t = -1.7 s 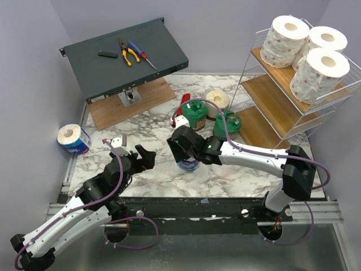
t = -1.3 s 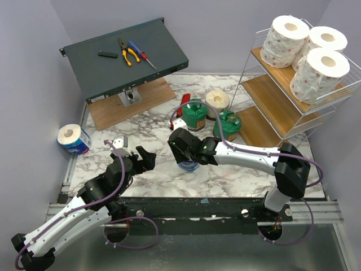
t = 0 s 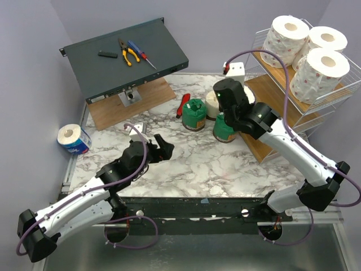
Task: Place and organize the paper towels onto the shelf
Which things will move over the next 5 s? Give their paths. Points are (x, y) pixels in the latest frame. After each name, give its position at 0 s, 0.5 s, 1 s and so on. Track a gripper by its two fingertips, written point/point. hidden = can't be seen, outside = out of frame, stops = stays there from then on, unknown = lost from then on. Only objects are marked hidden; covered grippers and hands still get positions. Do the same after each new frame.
blue-wrapped paper roll: (241, 103) (251, 95) (260, 88) (264, 88) hidden hidden hidden (267, 90) (269, 91) (271, 92) (272, 89)
robot's left gripper: (157, 147)/(173, 145) (178, 130)/(193, 129) (183, 130)/(197, 130) (188, 131)/(202, 130) (202, 123)/(216, 124) (214, 117)/(228, 119) (211, 121)/(224, 123) (202, 132)/(215, 134) (201, 132)/(215, 134) (198, 134)/(211, 137) (196, 137)/(209, 139)
robot's right gripper: (225, 97)/(232, 97) (238, 82)/(245, 82) (245, 82)/(252, 82) (249, 83)/(255, 83) (253, 81)/(265, 83) (252, 79)/(270, 82) (251, 87)/(267, 89) (241, 105)/(250, 106) (248, 102)/(252, 103) (253, 99)/(257, 100) (261, 95)/(266, 97)

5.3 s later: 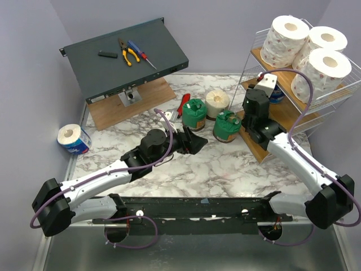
blue-wrapped paper roll: (74, 139) (74, 139) (74, 139) (74, 139) (74, 139) (74, 139) (74, 139) (74, 139) (75, 138) (79, 137) (86, 138)
robot's left gripper: (194, 137)/(207, 140) (179, 141)/(193, 141) (112, 133)/(131, 121) (77, 135)/(95, 121) (75, 135)/(94, 124) (72, 134)/(91, 125) (69, 134)/(87, 124) (69, 134)/(86, 124) (73, 130)/(86, 123) (81, 127)/(84, 126) (89, 129)/(90, 128)
robot's right gripper: (253, 94)/(261, 96) (206, 115)/(218, 113) (195, 154)/(206, 149) (193, 160)/(202, 155) (184, 166)/(192, 161) stops

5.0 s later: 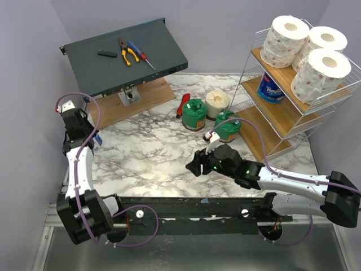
blue-wrapped paper roll: (86, 138) (86, 138) (87, 140) (90, 140) (104, 139) (134, 144) (165, 152) (165, 153) (166, 153) (169, 153) (179, 152)
robot's left gripper: (90, 129)/(90, 128) (80, 137)/(97, 125) (67, 139)/(82, 124) (68, 137)/(81, 122) (89, 137)/(103, 125) (120, 137)/(134, 132) (151, 148)/(163, 147) (148, 137)/(161, 137) (148, 152)/(161, 149) (158, 154)/(167, 151) (171, 151)/(178, 150)
robot's right gripper: (186, 165)/(195, 160) (187, 166)/(196, 161) (190, 165)/(198, 160) (190, 165)/(199, 159) (190, 164)/(199, 159) (190, 163)/(199, 158) (181, 158)/(193, 154) (185, 145)/(196, 146) (174, 151)/(184, 151) (169, 151)/(178, 149) (178, 150)/(187, 147)

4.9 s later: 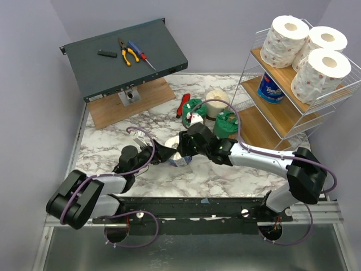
blue-wrapped paper roll: (179, 151) (178, 155) (172, 157) stops
robot's left gripper: (169, 151)/(176, 150) (166, 158)/(176, 155) (150, 152)/(163, 150) (147, 153)/(161, 149) (152, 156)/(165, 153) (159, 161)/(170, 158) (160, 161)/(171, 158) (160, 157)/(172, 155) stops
robot's right gripper: (177, 150)/(186, 147) (174, 151)/(180, 147) (165, 153)/(177, 147) (169, 147)/(184, 141) (186, 145)/(195, 145) (181, 151)/(187, 151) (182, 159)/(188, 159) (187, 159)/(193, 160) (183, 159)/(188, 160) (181, 159)/(184, 160) (180, 160)/(182, 161)

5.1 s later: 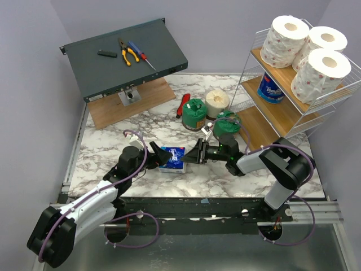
blue-wrapped paper roll: (173, 159) (185, 158) (199, 157) (210, 157) (211, 158) (211, 159) (216, 130) (250, 106) (273, 107) (278, 109) (280, 110)
robot's left gripper: (161, 157)/(172, 154) (157, 152)/(169, 150) (156, 147)/(168, 146) (159, 149)/(170, 147) (161, 149)/(171, 146) (162, 149)/(172, 147) (168, 145)/(178, 142) (179, 139)/(189, 137) (205, 125)/(214, 126) (234, 115)/(241, 119) (255, 114)/(261, 120)
robot's right gripper: (180, 160)/(182, 161) (188, 148)/(190, 147) (205, 154)/(208, 152) (205, 159)/(214, 154) (205, 160)/(215, 154) (206, 156)/(210, 154) (214, 127)/(219, 126) (237, 104)/(243, 103) (259, 105)/(265, 104) (265, 106)/(271, 106) (268, 105)/(274, 106)

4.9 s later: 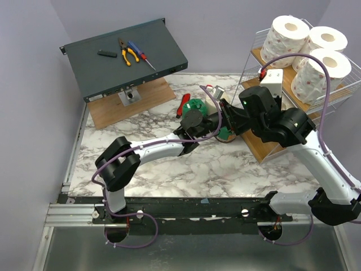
blue-wrapped paper roll: (280, 110) hidden hidden hidden (281, 117) (285, 120) (287, 120) (290, 115) (292, 113) (292, 112) (294, 112)
robot's left gripper: (252, 114)/(258, 119) (262, 116)/(268, 122) (266, 118)/(272, 124) (270, 113)/(276, 119) (252, 116)/(259, 122) (219, 130)/(227, 133) (211, 135)/(219, 139) (208, 136)/(215, 139) stops
robot's right gripper: (268, 105)/(274, 106) (272, 107)/(278, 107) (269, 107)/(285, 108) (263, 99)/(281, 101) (255, 103)/(265, 103) (255, 118)/(255, 118) (262, 124)/(262, 124) (274, 122)/(274, 122) (267, 115)/(267, 115) (272, 112)/(272, 112) (282, 117)/(282, 117)

